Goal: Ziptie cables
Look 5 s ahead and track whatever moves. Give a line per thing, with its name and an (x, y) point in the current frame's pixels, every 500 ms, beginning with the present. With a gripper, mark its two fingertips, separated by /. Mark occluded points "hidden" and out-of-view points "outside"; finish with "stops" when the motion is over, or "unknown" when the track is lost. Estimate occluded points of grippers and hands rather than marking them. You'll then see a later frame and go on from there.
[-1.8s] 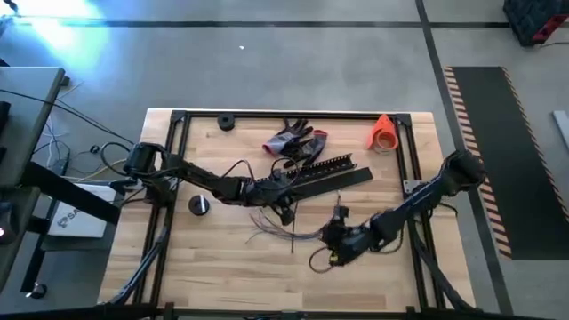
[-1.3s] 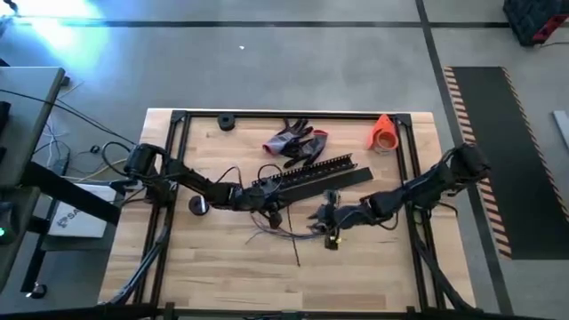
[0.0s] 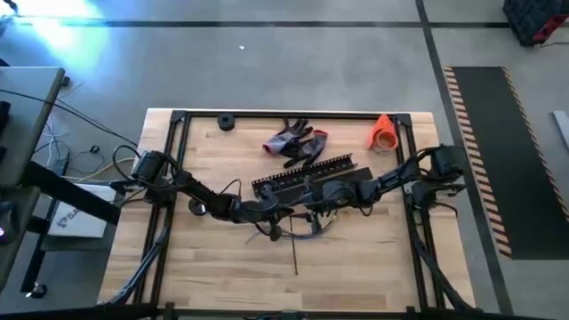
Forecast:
black zip tie: (293, 242) (293, 240) (293, 239) (293, 238) (293, 237) (294, 238) (294, 236) (292, 233) (288, 232) stops
left gripper: (293, 212)/(293, 210) (293, 210)/(292, 208) (293, 210)/(291, 205) (289, 237)/(289, 227) (287, 265)/(290, 252) (295, 267)/(296, 256) (300, 269)/(301, 262) (304, 271)/(304, 267) (303, 259)/(302, 255) (294, 240)/(292, 238) (287, 235)/(285, 233)
right gripper: (290, 216)/(288, 205) (290, 210)/(289, 203) (291, 205)/(290, 201) (290, 204)/(290, 201) (290, 202)/(290, 199) (290, 204)/(290, 201) (289, 207)/(289, 204) (289, 208)/(289, 206) (288, 210)/(288, 208) (289, 216)/(289, 214) (288, 219)/(288, 217)

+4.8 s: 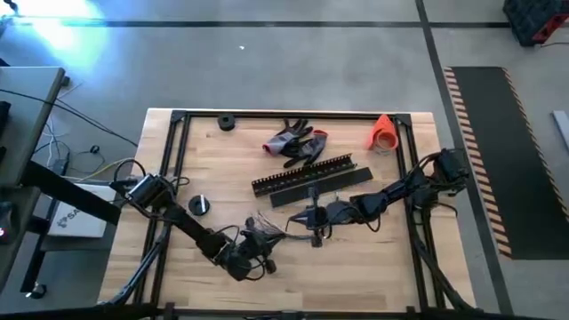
right gripper: (289, 220)/(289, 218) (287, 219)/(287, 217) (285, 218)/(285, 215) (283, 216)/(283, 213) (282, 211)/(282, 208) (279, 213)/(279, 211) stops

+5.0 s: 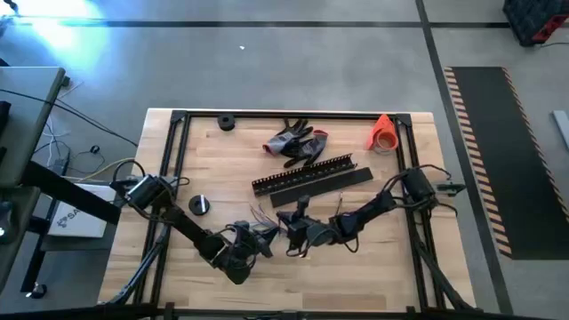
left gripper: (280, 229)/(278, 227) (284, 257)/(275, 245) (284, 264)/(274, 253) (287, 258)/(279, 254) (287, 253)/(284, 252) (284, 252)/(282, 250) (281, 247)/(278, 245) (281, 242)/(278, 240) (283, 241)/(281, 239) stops

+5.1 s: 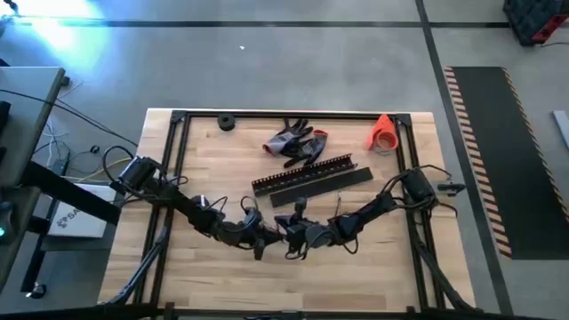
left gripper: (284, 237)/(283, 235) (283, 238)/(282, 236) (283, 238)/(282, 236) (282, 240)/(281, 237) (283, 243)/(282, 241) (283, 243)/(282, 241) (282, 243)/(281, 242) (280, 243)/(280, 240) (277, 241)/(276, 238) (277, 243)/(276, 240) (277, 246)/(276, 244)
right gripper: (274, 219)/(274, 216) (272, 220)/(272, 217) (273, 221)/(273, 219) (273, 224)/(273, 221) (275, 226)/(275, 223) (273, 225)/(273, 223) (272, 226)/(272, 224) (271, 228)/(271, 225) (272, 234)/(273, 231) (272, 233)/(273, 227) (276, 228)/(275, 215)

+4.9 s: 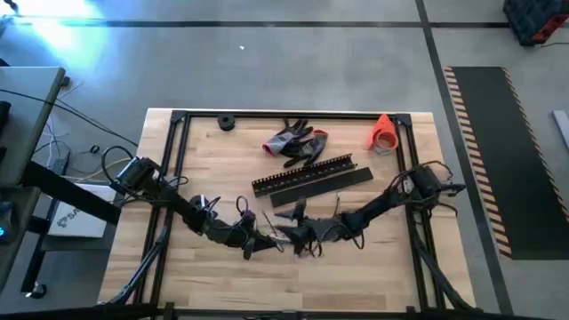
black zip tie: (276, 236) (278, 239) (279, 239) (281, 239) (292, 238) (299, 239) (300, 241) (299, 243) (299, 245) (302, 250) (302, 251)
bundle of thin cables: (293, 230) (293, 232) (293, 233) (294, 233) (301, 230) (307, 230) (307, 231) (307, 232) (305, 233) (297, 236) (295, 240)
left gripper: (277, 245)/(276, 243) (276, 250)/(275, 248) (276, 252)/(275, 250) (279, 251)/(278, 249) (290, 250)/(289, 247) (298, 249)/(297, 246) (297, 251)/(296, 249) (293, 255)/(292, 253) stops
right gripper: (275, 228)/(274, 214) (280, 229)/(278, 217) (279, 226)/(277, 215) (275, 223)/(274, 218) (289, 219)/(288, 216) (298, 221)/(297, 218) (305, 230)/(304, 224) (317, 240)/(313, 230) (318, 246)/(314, 235) (304, 246)/(299, 241) (306, 249)/(303, 246)

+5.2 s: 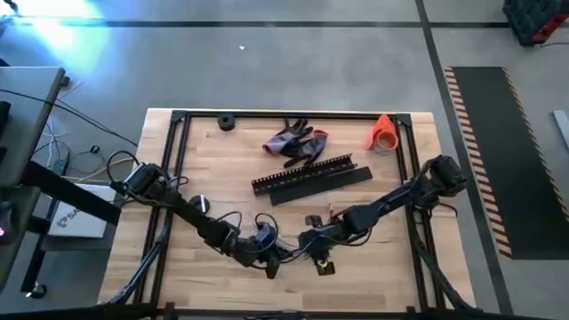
black zip tie: (301, 252) (307, 250) (309, 249) (308, 249) (306, 250) (307, 250) (308, 249) (305, 247) (300, 243) (297, 244) (291, 240)
bundle of thin cables: (294, 242) (294, 244) (294, 244) (292, 244) (291, 244) (290, 244) (290, 244) (289, 242) (286, 239) (285, 239) (279, 235)
left gripper: (293, 256)/(293, 253) (293, 255)/(292, 252) (293, 255)/(292, 252) (294, 256)/(293, 254) (295, 257)/(294, 255) (295, 258)/(294, 255) (295, 258)/(294, 255) (293, 253)/(291, 250) (288, 245)/(286, 243) (293, 246)/(287, 241) (294, 246)/(282, 236)
right gripper: (307, 251)/(304, 248) (332, 234)/(329, 231) (338, 236)/(335, 235) (334, 236)/(331, 234) (330, 236)/(328, 234) (332, 237)/(329, 234) (337, 237)/(335, 235) (335, 235)/(333, 233) (328, 231)/(325, 228) (340, 242)/(333, 229) (329, 227)/(324, 211)

